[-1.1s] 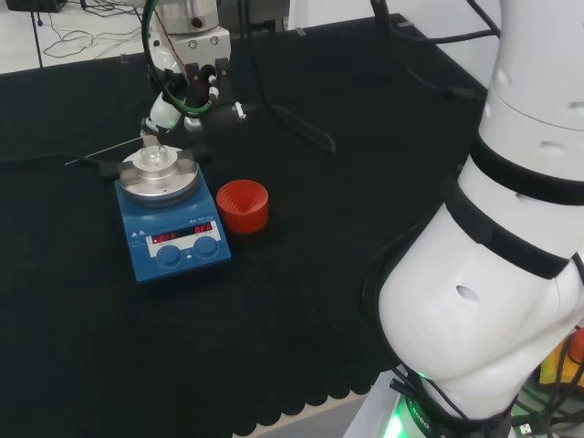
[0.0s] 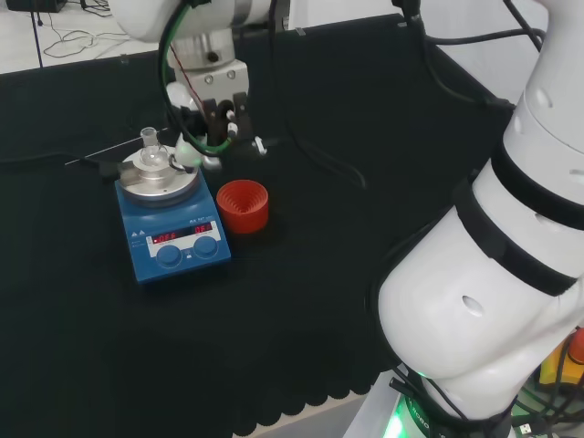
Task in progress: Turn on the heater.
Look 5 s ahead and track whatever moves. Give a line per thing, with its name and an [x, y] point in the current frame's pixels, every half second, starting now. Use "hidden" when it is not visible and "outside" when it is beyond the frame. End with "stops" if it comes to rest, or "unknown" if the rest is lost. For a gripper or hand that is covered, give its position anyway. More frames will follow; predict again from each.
robot's hand: [188, 149] [217, 182] [219, 199] [211, 205] [207, 223] [201, 245] [202, 249] [200, 251] [200, 254] stops

